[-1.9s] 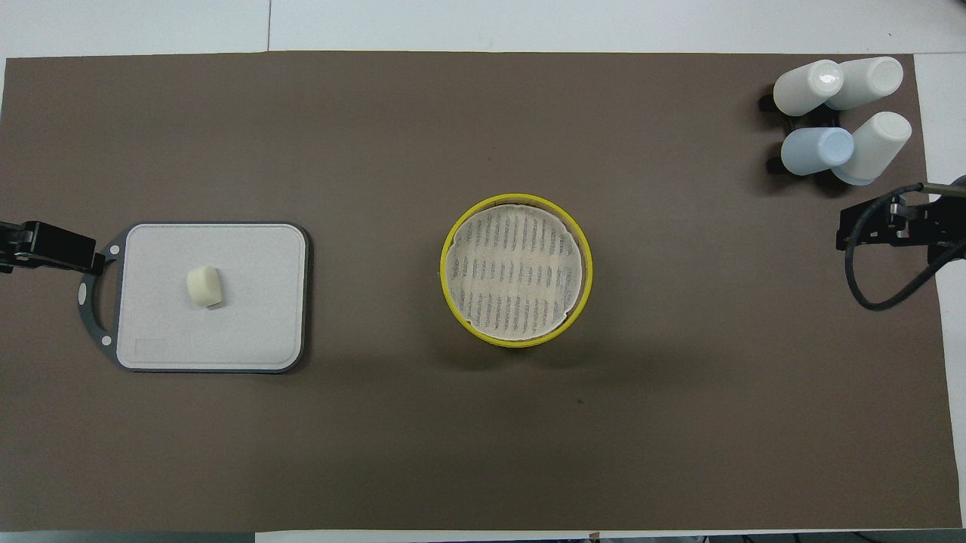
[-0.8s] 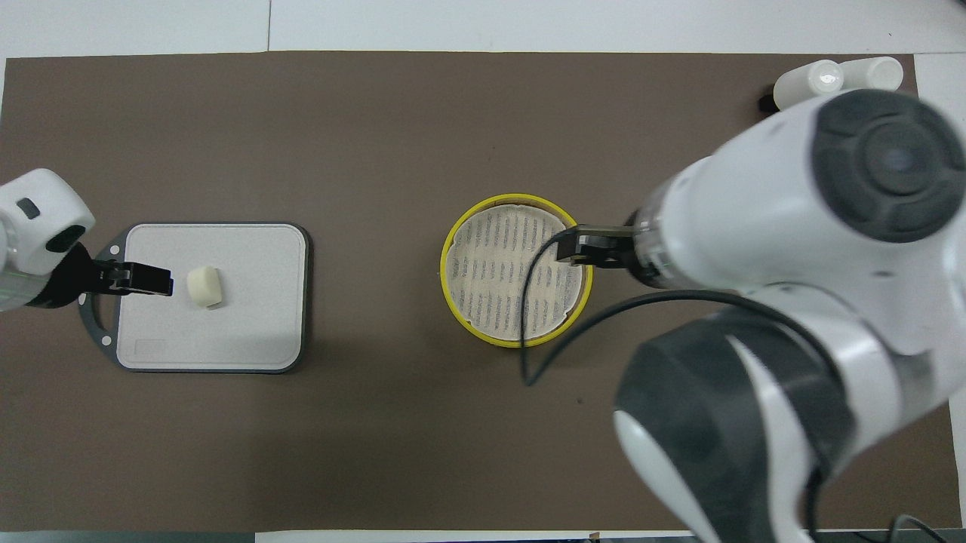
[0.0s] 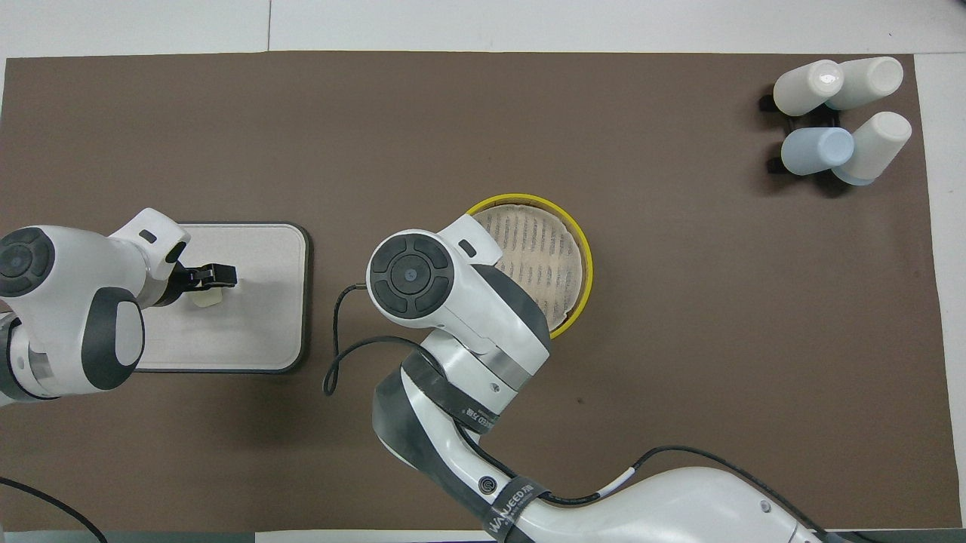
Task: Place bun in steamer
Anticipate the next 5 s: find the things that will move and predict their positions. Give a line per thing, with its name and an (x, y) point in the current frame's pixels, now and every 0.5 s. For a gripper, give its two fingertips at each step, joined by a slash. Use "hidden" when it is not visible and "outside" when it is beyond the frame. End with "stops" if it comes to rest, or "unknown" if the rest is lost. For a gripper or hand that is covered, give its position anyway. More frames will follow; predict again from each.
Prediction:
small white bun: (205, 287) (205, 286) (193, 275) (364, 243) hidden hidden hidden (503, 267) (503, 267) hidden hidden
yellow-rimmed steamer lid: (516, 270) (518, 270) (548, 271) (765, 234) (858, 219) (874, 217) (864, 215) (841, 208) hidden (533, 256) (526, 255)
robot's left gripper: (228, 279)/(175, 289) (228, 281)/(190, 289) (208, 269)/(186, 274) (352, 208)/(330, 219) (513, 259)/(491, 267) (513, 263)/(492, 270) (527, 258)/(476, 275) (356, 210)/(295, 241) (122, 219)/(39, 236) (75, 256)/outside (96, 253)/(14, 259)
robot's right gripper: (466, 293)/(407, 290) (454, 295)/(432, 295) (473, 278)/(467, 279) (679, 237)/(673, 239) (759, 237)/(753, 239) (753, 242)/(747, 244) (753, 241)/(747, 243) (687, 213)/(681, 214) (475, 265)/(469, 265) (459, 259)/(454, 260) (453, 263)/(448, 264)

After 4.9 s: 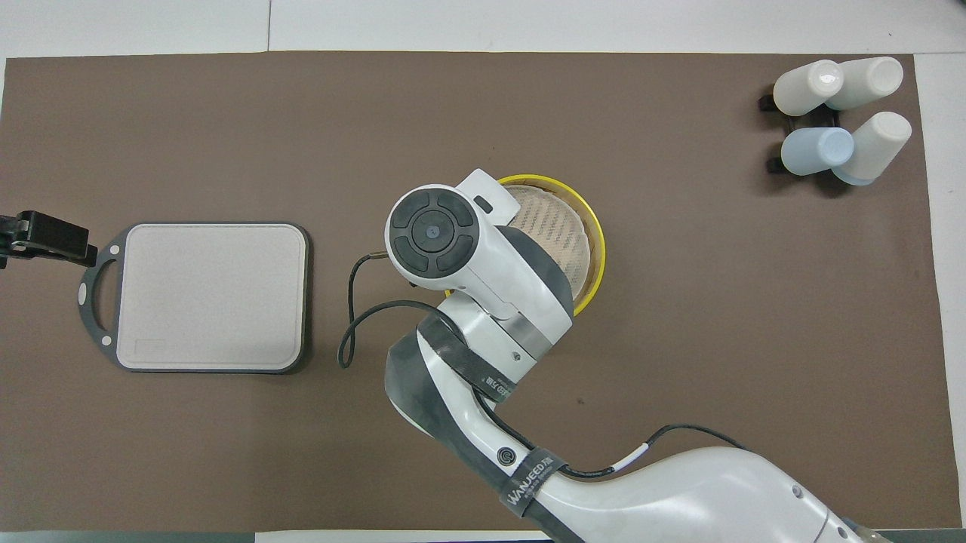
yellow-rimmed steamer lid: (528, 252) (519, 263) (510, 276) (513, 275) stops
robot's right gripper: (453, 260)/(448, 260) (434, 281)/(428, 281) (438, 281)/(433, 281) (444, 280)/(438, 280) (444, 273)/(439, 273) (462, 266)/(421, 266) (598, 206)/(529, 197) (840, 260)/(752, 253) (884, 259)/(800, 252) (912, 257)/(831, 246) (911, 256)/(830, 246)

